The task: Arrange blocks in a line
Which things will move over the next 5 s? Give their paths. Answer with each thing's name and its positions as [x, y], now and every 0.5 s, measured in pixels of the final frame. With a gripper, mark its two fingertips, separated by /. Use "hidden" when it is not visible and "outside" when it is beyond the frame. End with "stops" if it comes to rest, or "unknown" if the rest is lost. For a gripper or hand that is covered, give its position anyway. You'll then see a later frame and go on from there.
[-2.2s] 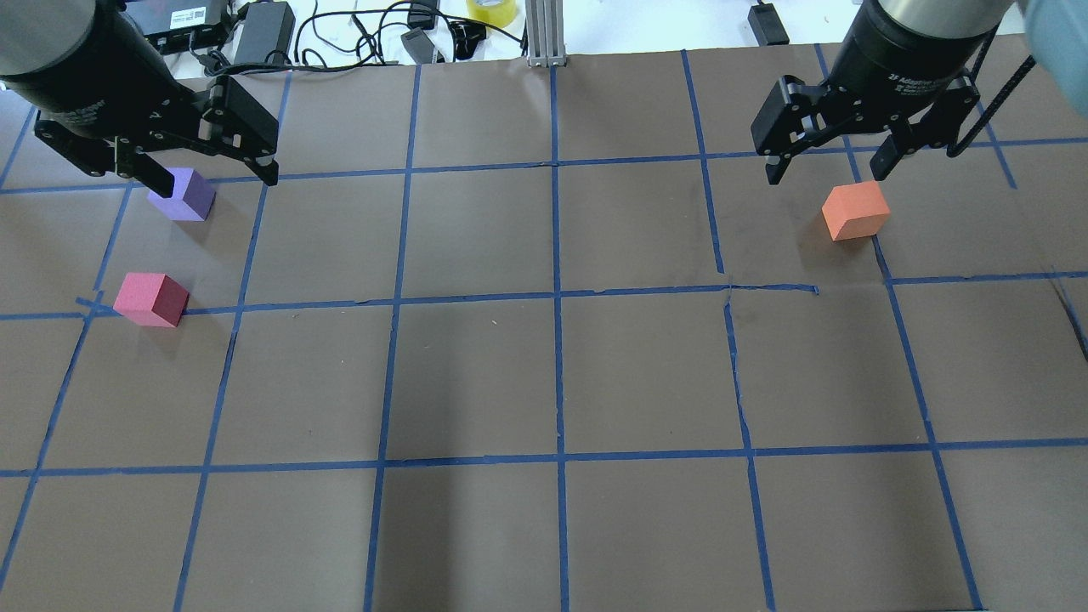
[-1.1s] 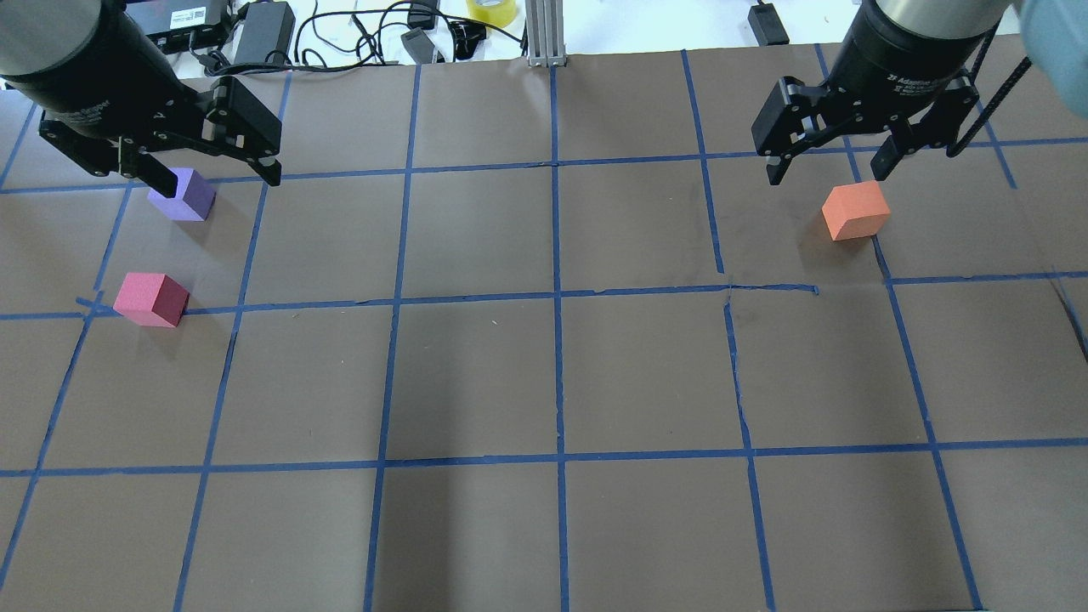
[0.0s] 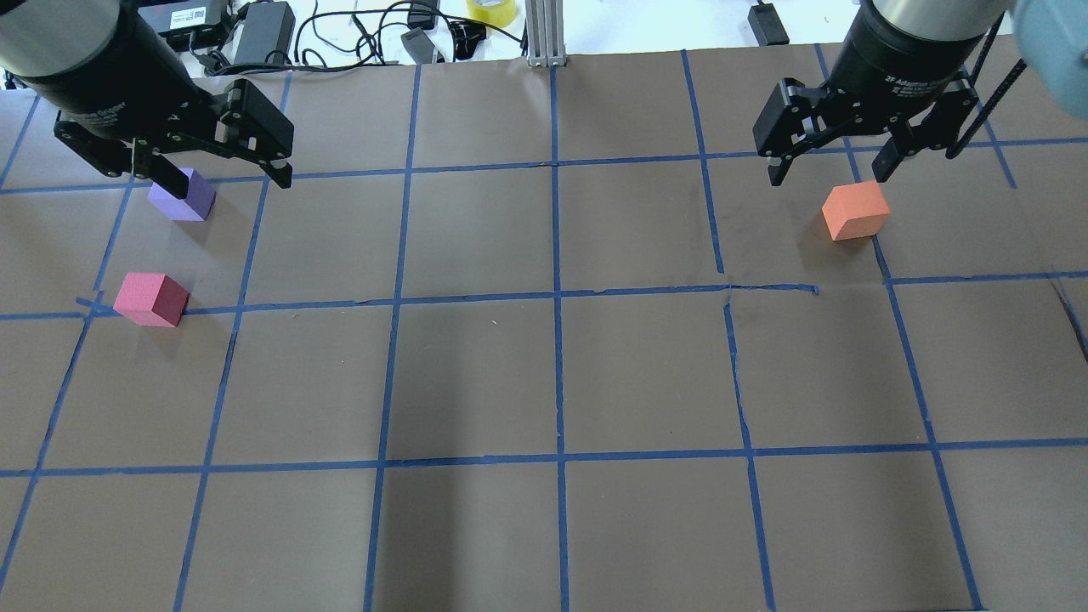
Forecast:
orange block: [855, 211] [855, 211] [855, 211] [855, 211] [855, 211] [855, 211] [855, 211] [855, 211] [858, 202] [847, 186] [756, 171]
robot's right gripper: [777, 177]/[873, 174] [783, 180]/[876, 177] [833, 174]/[917, 162] [845, 152]/[919, 137] [836, 180]/[901, 166] [828, 194]/[889, 181] [832, 203]/[891, 189] [832, 211]/[891, 198] [834, 215]/[887, 204] [840, 185]/[879, 176] [731, 172]/[773, 168]

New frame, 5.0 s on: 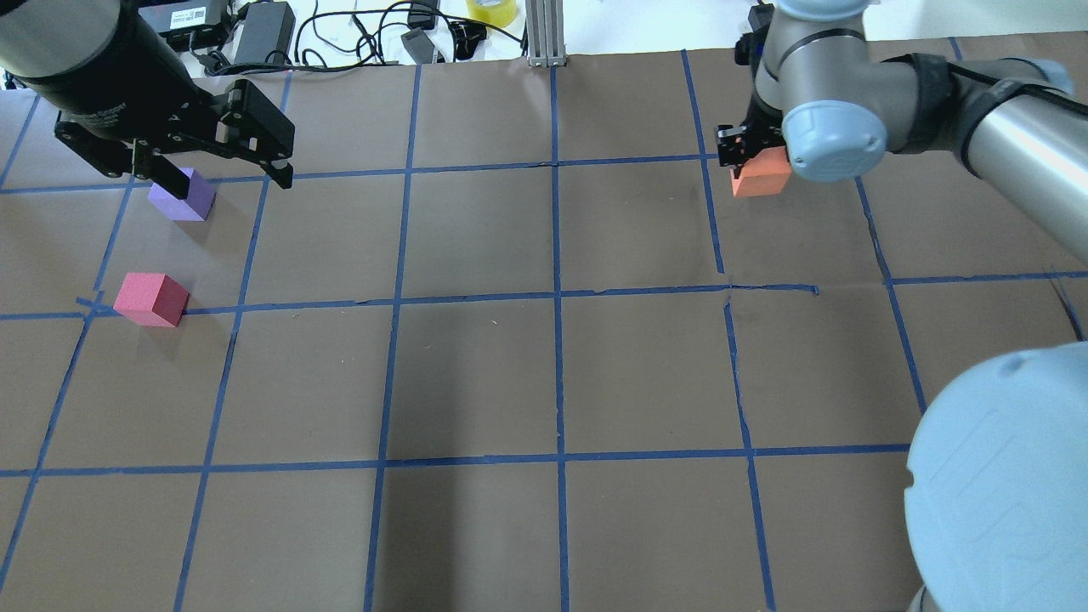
orange block: [760, 170] [675, 185] [564, 214] [538, 237] [532, 248] stops
robot's left gripper: [191, 190]/[285, 179] [191, 190]/[286, 179] [191, 190]/[285, 179] [190, 190]/[285, 179] [191, 190]/[285, 179] [191, 190]/[286, 179] [191, 190]/[286, 179] [193, 190]/[287, 180] [247, 184]/[334, 170] [358, 164]/[438, 159] [430, 181]/[501, 178]
robot's right gripper: [738, 171]/[780, 166] [619, 188]/[660, 187] [549, 213]/[588, 215] [523, 239]/[561, 241] [516, 251]/[554, 253] [505, 248]/[560, 251] [509, 215]/[571, 220] [601, 160]/[676, 166] [705, 138]/[792, 139] [727, 168]/[814, 161] [744, 192]/[831, 180]

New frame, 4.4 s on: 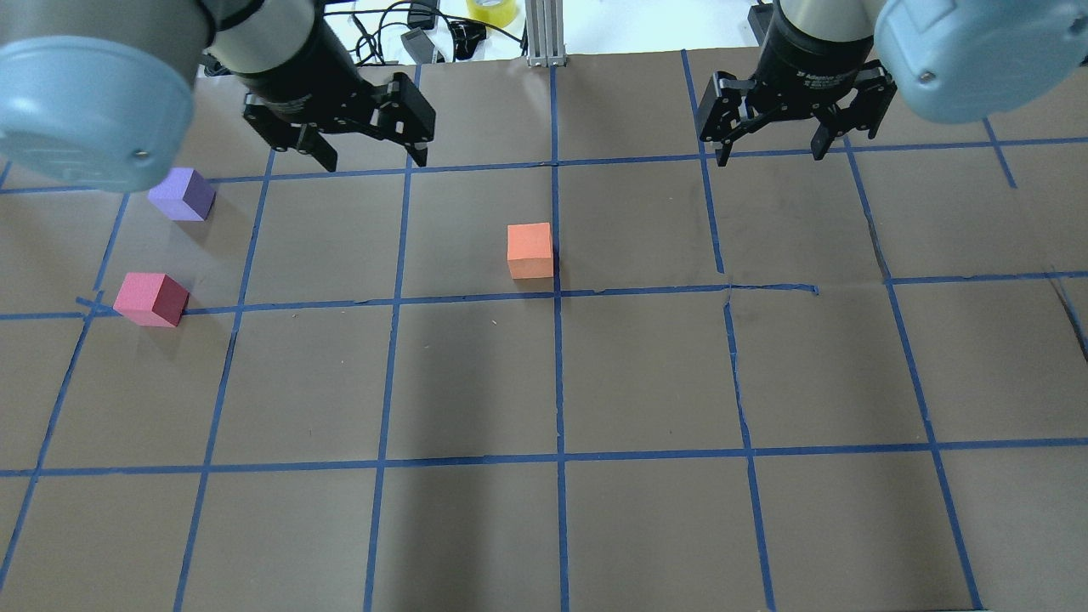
orange block: [530, 252] [530, 252] [530, 252] [530, 252] [530, 252] [525, 252] [525, 252] [520, 246] [437, 233] [287, 218] [176, 207]
robot's left gripper: [338, 164]/[420, 158] [423, 175]/[495, 172] [460, 202]/[523, 199] [483, 225]/[541, 221] [501, 246]/[556, 239] [501, 227]/[557, 219] [500, 240]/[555, 231] [510, 259]/[551, 253] [463, 223]/[500, 219] [287, 195]/[324, 192] [151, 214]/[187, 211]
robot's right gripper: [725, 160]/[812, 154] [739, 192]/[826, 181] [764, 186]/[853, 177] [761, 181]/[853, 171] [760, 183]/[851, 172] [761, 186]/[852, 175] stops

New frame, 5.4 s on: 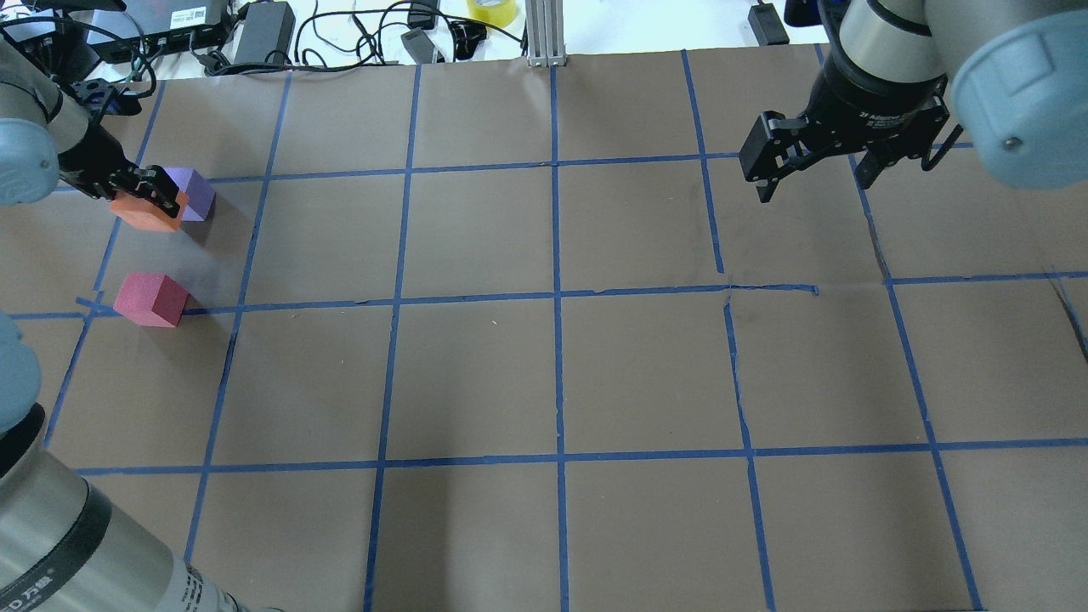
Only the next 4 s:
orange block: [150, 206] [159, 215] [169, 227] [170, 236] [170, 248] stops
robot's left gripper: [139, 208]/[173, 210] [148, 216]/[180, 219] [160, 233]/[192, 233] [156, 243]/[188, 243] [161, 255]/[192, 255] [139, 250]/[188, 253] [78, 246]/[140, 246] [205, 236]/[288, 233] [286, 244]/[378, 241]

